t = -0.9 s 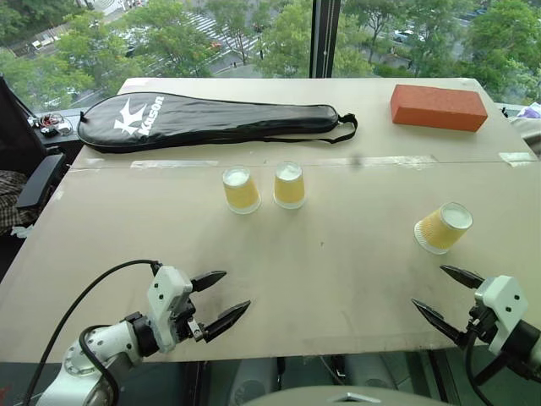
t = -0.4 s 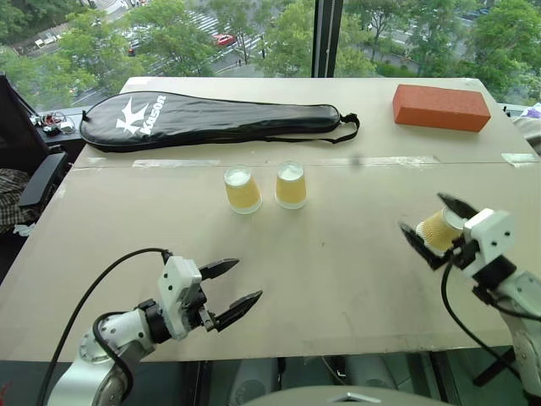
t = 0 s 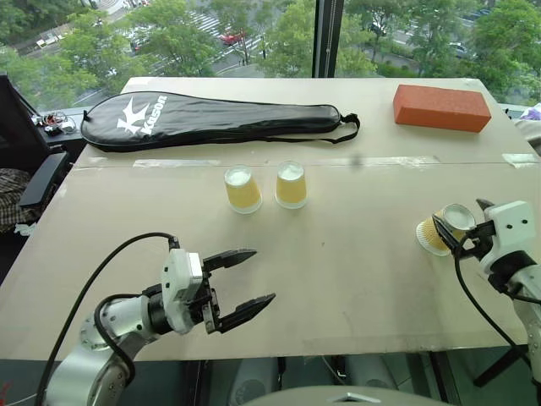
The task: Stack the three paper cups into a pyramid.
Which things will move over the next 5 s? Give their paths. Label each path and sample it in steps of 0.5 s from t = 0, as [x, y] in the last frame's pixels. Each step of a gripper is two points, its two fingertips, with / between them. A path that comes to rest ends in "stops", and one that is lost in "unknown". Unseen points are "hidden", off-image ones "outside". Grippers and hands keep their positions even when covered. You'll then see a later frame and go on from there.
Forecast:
yellow paper cup: [445, 229] [437, 222] [355, 231] [352, 231] [354, 231] [356, 231] stops
yellow paper cup: [289, 185] [289, 185] [289, 185] [289, 185] [289, 185] [292, 185] [296, 189] [303, 214] [311, 239] [316, 238] [320, 234]
left gripper: [257, 252]/[276, 294] [267, 255]/[285, 304] [261, 258]/[281, 304] [245, 226]/[272, 259] [265, 187]/[298, 202] [277, 175]/[307, 187] [289, 175]/[311, 183] [300, 196]/[317, 211] [311, 217]/[323, 240] [318, 217]/[330, 241] [321, 212]/[334, 235]
right gripper: [476, 200]/[432, 215] [456, 205]/[427, 215] [365, 206]/[347, 229] [365, 210]/[346, 245] [390, 206]/[369, 250] [408, 216]/[387, 263] [417, 221]/[395, 270] [412, 222]/[389, 270] [407, 223]/[384, 270] [410, 223]/[387, 270] [417, 227]/[395, 273]

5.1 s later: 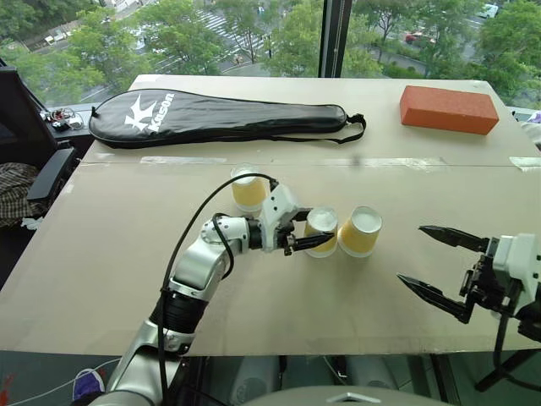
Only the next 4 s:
yellow paper cup: [246, 188] [246, 188] [247, 188] [252, 187] [261, 189] [302, 196] [343, 203] [351, 204] [351, 204]
left gripper: [322, 211]/[335, 234] [320, 207]/[334, 232] [286, 194]/[305, 220] [226, 176]/[253, 190] [255, 172]/[277, 186] [302, 175]/[320, 200] [349, 178]/[363, 215] [345, 173]/[360, 208] [292, 182]/[311, 210]
right gripper: [418, 228]/[396, 274] [433, 231]/[415, 280] [428, 225]/[411, 274] [411, 220]/[395, 270] [419, 226]/[400, 274] [433, 227]/[412, 273] [446, 227]/[424, 272] [444, 223]/[422, 269] [426, 215]/[406, 261]

